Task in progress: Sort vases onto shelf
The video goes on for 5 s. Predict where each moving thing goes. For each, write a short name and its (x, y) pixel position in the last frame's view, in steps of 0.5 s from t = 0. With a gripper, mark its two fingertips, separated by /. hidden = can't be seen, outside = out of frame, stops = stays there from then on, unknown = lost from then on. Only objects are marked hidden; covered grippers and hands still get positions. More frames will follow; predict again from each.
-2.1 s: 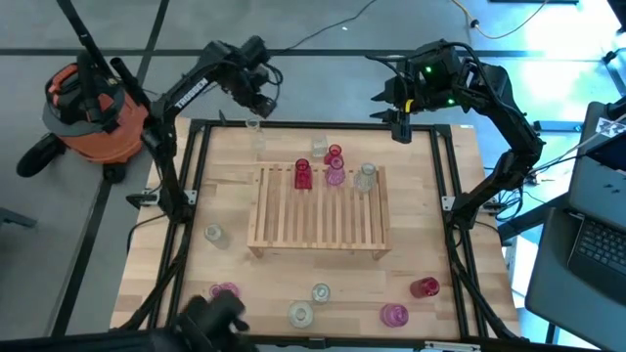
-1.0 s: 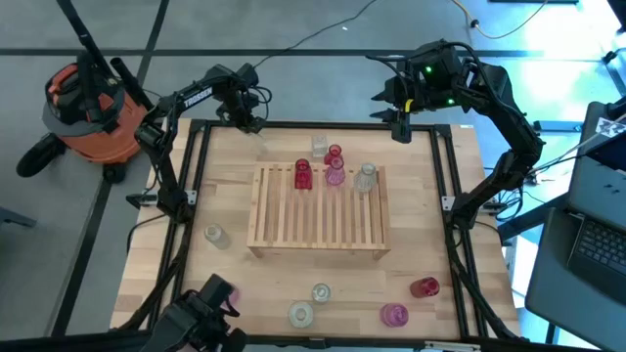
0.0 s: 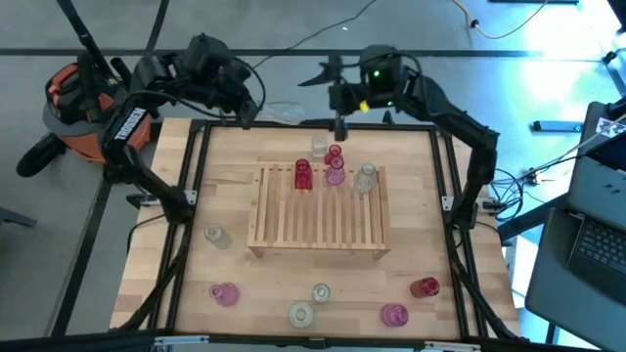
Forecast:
tall clear glass vase: (281, 112) (302, 119) (304, 120) (305, 117) (340, 102) (363, 147) (385, 193) (379, 198) (372, 202) stops
robot's left gripper: (264, 109)/(264, 109) (295, 120)/(295, 120) (298, 119)/(299, 120) (290, 96)/(295, 108) (254, 54)/(264, 66) (248, 55)/(258, 67) (243, 47)/(254, 57) (244, 45)/(255, 56) (256, 47)/(267, 57) stops
robot's right gripper: (302, 120)/(299, 89) (295, 137)/(291, 113) (298, 131)/(296, 116) (301, 127)/(300, 111) (325, 116)/(326, 98) (364, 150)/(366, 136) (371, 198)/(371, 184) (372, 202)/(373, 189) (359, 211)/(360, 198) (355, 205)/(357, 193) (354, 206)/(356, 189)

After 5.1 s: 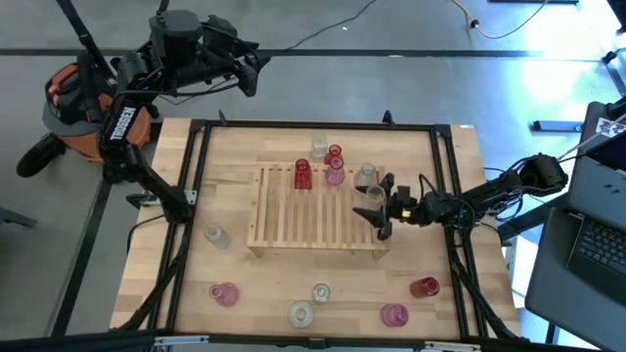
robot's left gripper: (259, 46)/(270, 57) (259, 46)/(270, 57) (259, 46)/(270, 57) (259, 46)/(269, 56) (260, 47)/(270, 58) (260, 51)/(269, 62) (259, 54)/(268, 66) (255, 67)/(264, 77) stops
robot's right gripper: (354, 208)/(356, 191) (354, 211)/(355, 193) (354, 211)/(355, 193) (358, 207)/(357, 182) (372, 184)/(370, 158) (380, 129)/(388, 102) (335, 103)/(342, 79) (323, 124)/(330, 106) (311, 133)/(317, 114) (313, 147)/(312, 126) (318, 154)/(316, 134)

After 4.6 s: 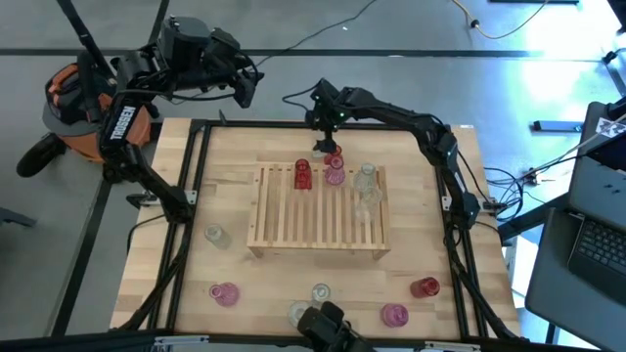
square clear glass vase: (319, 148) (319, 148) (320, 149) (318, 142) (322, 121) (349, 128) (376, 189) (380, 251) (371, 254) (368, 243) (367, 237)
robot's left gripper: (253, 64)/(263, 74) (253, 64)/(263, 74) (253, 64)/(263, 74) (253, 64)/(263, 74) (254, 66)/(264, 76) (254, 66)/(263, 77) (259, 72)/(266, 84) (260, 71)/(269, 81) (268, 76)/(276, 85) stops
robot's right gripper: (313, 148)/(312, 127) (317, 154)/(316, 135) (318, 153)/(318, 143) (316, 147)/(315, 138) (321, 127)/(320, 116) (352, 123)/(353, 108) (378, 195)/(375, 176) (383, 262)/(380, 244) (371, 267)/(371, 251) (368, 251)/(367, 237) (364, 250)/(364, 236)

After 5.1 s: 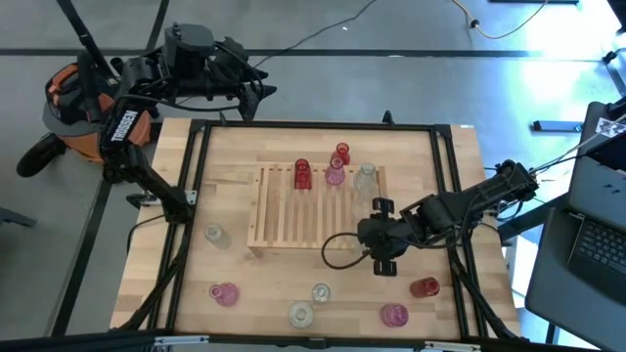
robot's left gripper: (269, 77)/(276, 88) (269, 77)/(276, 88) (271, 76)/(278, 88) (275, 78)/(282, 91) (276, 78)/(283, 90) (279, 85)/(285, 97) (279, 85)/(285, 97) (279, 85)/(285, 97) (284, 85)/(291, 98) stops
robot's right gripper: (364, 248)/(364, 234) (365, 254)/(368, 240) (363, 245)/(372, 236) (365, 233)/(375, 225) (363, 241)/(383, 224) (367, 241)/(385, 224) (395, 256)/(405, 235) (419, 280)/(425, 256) (436, 300)/(444, 276) (427, 300)/(434, 280) (432, 292)/(438, 275)

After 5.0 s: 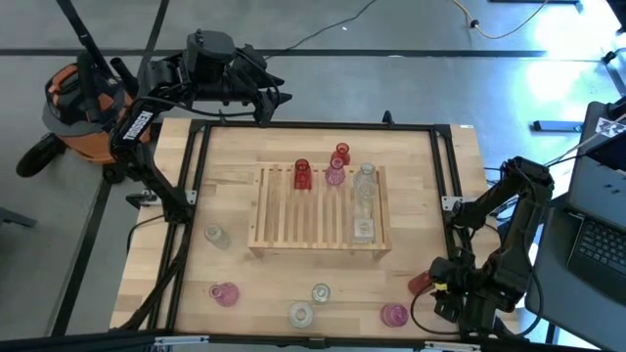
tall cylindrical red vase: (424, 282) (424, 287) (424, 291) (422, 293) (419, 288) (420, 273) (400, 246) (365, 211) (331, 176) (324, 173) (318, 171)
robot's left gripper: (285, 84)/(291, 96) (289, 85)/(295, 97) (289, 85)/(296, 98) (289, 85)/(296, 98) (290, 87)/(296, 98) (290, 86)/(296, 98) (290, 84)/(297, 96) (289, 91)/(295, 103) (282, 110)/(288, 121) (274, 146)/(276, 157) (288, 169)/(285, 186)
robot's right gripper: (432, 292)/(438, 275) (432, 290)/(438, 274) (429, 298)/(434, 281) (422, 304)/(427, 288) (413, 293)/(417, 280) (411, 286)/(416, 275) (427, 253)/(431, 239) (408, 188)/(412, 170) (332, 186)/(330, 169) (311, 193)/(307, 178) (305, 187)/(301, 172)

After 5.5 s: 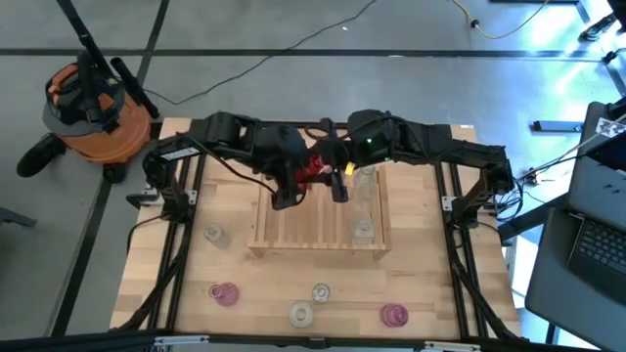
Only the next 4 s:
tall cylindrical red vase: (312, 168) (313, 170) (309, 169) (297, 169) (293, 182) (291, 196) (296, 201) (301, 203) (304, 203)
robot's left gripper: (301, 170)/(304, 192) (302, 172)/(305, 188) (296, 171)/(301, 188) (285, 160)/(291, 177) (301, 184)/(306, 200) (294, 188)/(301, 200) (302, 198)/(309, 209) (304, 195)/(313, 211) (308, 193)/(317, 210)
robot's right gripper: (299, 177)/(297, 161) (304, 182)/(302, 167) (303, 183)/(299, 163) (331, 155)/(333, 131) (359, 142)/(363, 119) (361, 145)/(364, 122) stops

